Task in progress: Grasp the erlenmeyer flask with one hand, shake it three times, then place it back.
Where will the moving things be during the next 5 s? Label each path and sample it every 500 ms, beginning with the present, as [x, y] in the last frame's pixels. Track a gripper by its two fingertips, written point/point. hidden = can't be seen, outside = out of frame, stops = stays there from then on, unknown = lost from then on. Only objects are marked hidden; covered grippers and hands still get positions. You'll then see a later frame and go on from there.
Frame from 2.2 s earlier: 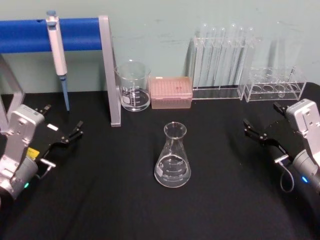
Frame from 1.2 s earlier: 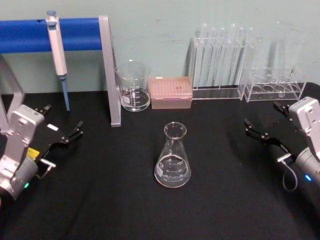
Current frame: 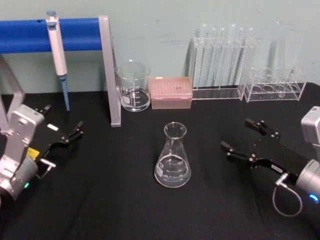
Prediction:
robot's right gripper: [226, 144]/[249, 123] [204, 150]/[223, 125] [187, 152]/[204, 127] [176, 152]/[192, 127] [169, 151]/[185, 126] [165, 150]/[180, 125] [165, 149]/[180, 125] [165, 149]/[180, 125] [165, 149]/[180, 125] [168, 144]/[176, 129] [169, 142]/[176, 131]

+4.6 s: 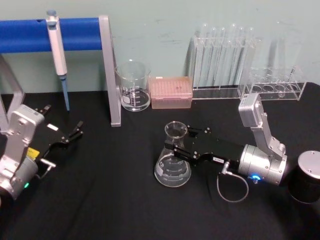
glass erlenmeyer flask: [174, 157] [174, 157] [176, 146] [185, 121] [195, 107] [201, 103] [196, 106] [163, 121] [151, 132] [167, 117] [213, 97]
robot's right gripper: [168, 143]/[176, 130] [169, 142]/[176, 131] [172, 135]/[179, 124] [184, 102]/[194, 92] [199, 81]/[212, 72] [205, 81]/[218, 74] [198, 85]/[211, 77] [162, 103]/[172, 91] [140, 126]/[146, 110] [161, 99]/[170, 87] [221, 75]/[233, 67]

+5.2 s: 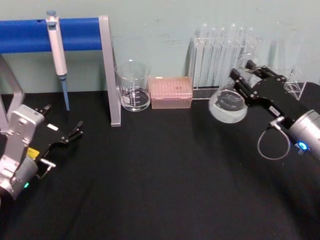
glass erlenmeyer flask: [234, 92] [208, 103] [182, 114] [156, 125] [183, 110] [231, 97] [244, 96] [226, 104] [202, 115] [179, 125] [175, 137]
robot's right gripper: [236, 73]/[249, 66] [233, 77]/[246, 70] [180, 96]/[189, 85] [154, 108]/[162, 95] [179, 93]/[190, 82] [235, 76]/[248, 69] [252, 75]/[266, 69] [210, 85]/[222, 76] [176, 98]/[187, 88] [171, 108]/[180, 97] [171, 121]/[179, 109]

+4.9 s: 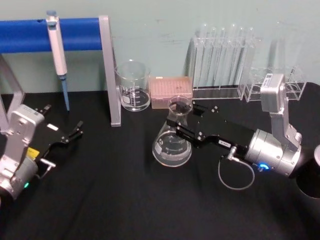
glass erlenmeyer flask: [174, 134] [177, 145] [176, 151] [175, 156] [175, 158] stops
robot's right gripper: [171, 118]/[179, 106] [173, 129]/[181, 117] [173, 135]/[180, 123] [172, 139]/[179, 128] [172, 142]/[179, 132] [172, 144]/[179, 133] [172, 145]/[178, 134] [171, 145]/[178, 134] [171, 145]/[178, 135] [171, 147]/[179, 135] [168, 152]/[182, 130]

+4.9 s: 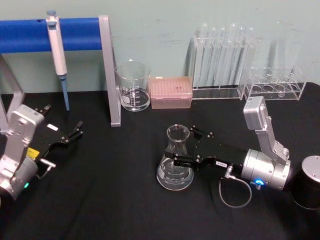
robot's right gripper: [169, 151]/[181, 131] [168, 152]/[183, 129] [168, 153]/[183, 130] [173, 156]/[187, 133] [191, 162]/[205, 140] [205, 136]/[223, 117] [216, 104]/[242, 91] [222, 115]/[248, 106] [221, 118]/[247, 109] stops

